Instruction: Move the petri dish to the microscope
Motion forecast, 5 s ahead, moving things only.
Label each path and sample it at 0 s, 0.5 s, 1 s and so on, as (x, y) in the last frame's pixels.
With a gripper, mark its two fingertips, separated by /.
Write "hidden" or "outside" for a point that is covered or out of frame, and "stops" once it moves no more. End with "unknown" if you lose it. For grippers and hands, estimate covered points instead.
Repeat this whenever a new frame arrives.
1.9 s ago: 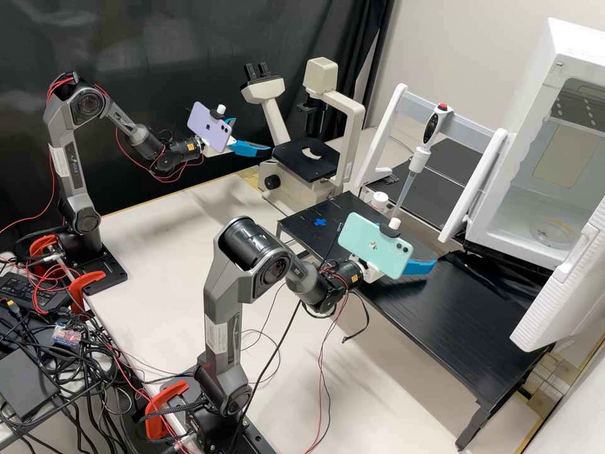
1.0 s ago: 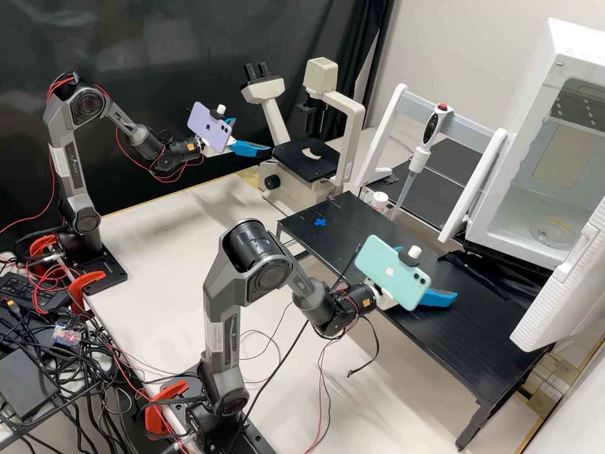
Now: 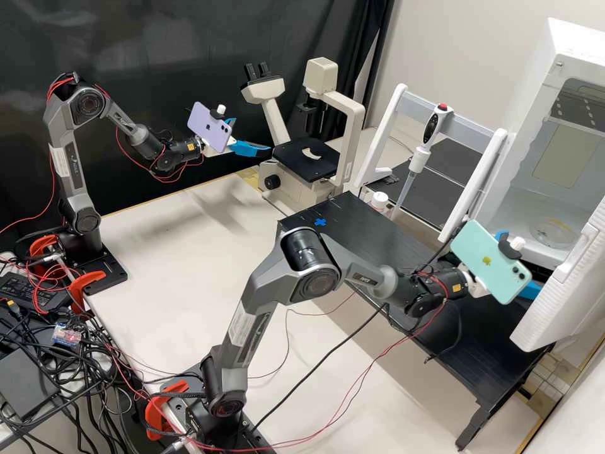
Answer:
clear petri dish: (552, 233) (552, 233) (552, 233) (552, 233) (552, 233) (552, 233) (553, 233) (549, 233) (536, 247) (472, 222) (396, 186)
robot's right gripper: (564, 294)/(513, 237) (582, 268)/(529, 216) (580, 246)/(525, 201) (583, 251)/(526, 211) (579, 242)/(544, 218) (578, 244)/(544, 219) (575, 247)/(541, 222) (566, 246)/(531, 222) (556, 257)/(521, 229) (530, 265)/(495, 232) (422, 194)/(383, 173)

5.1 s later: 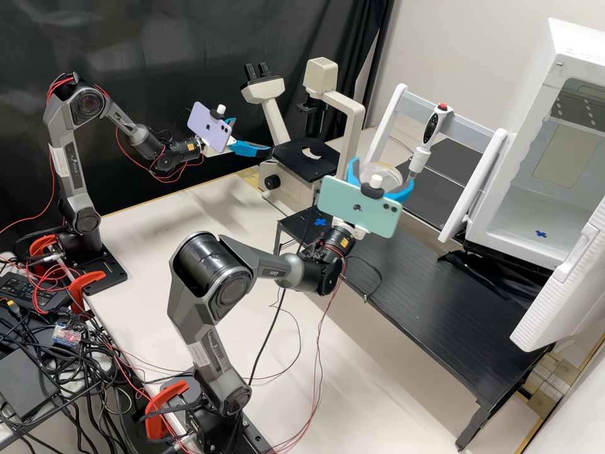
clear petri dish: (381, 179) (341, 162) hidden hidden hidden hidden hidden hidden hidden hidden (308, 151)
robot's right gripper: (404, 181)/(365, 164) (351, 156)/(314, 147) (322, 145)/(287, 142) (331, 154)/(298, 150) (331, 156)/(300, 148) (327, 152)/(296, 146) (330, 161)/(300, 154) (327, 159)/(277, 150) (323, 158)/(273, 150) (326, 164)/(275, 154) (327, 153)/(270, 145)

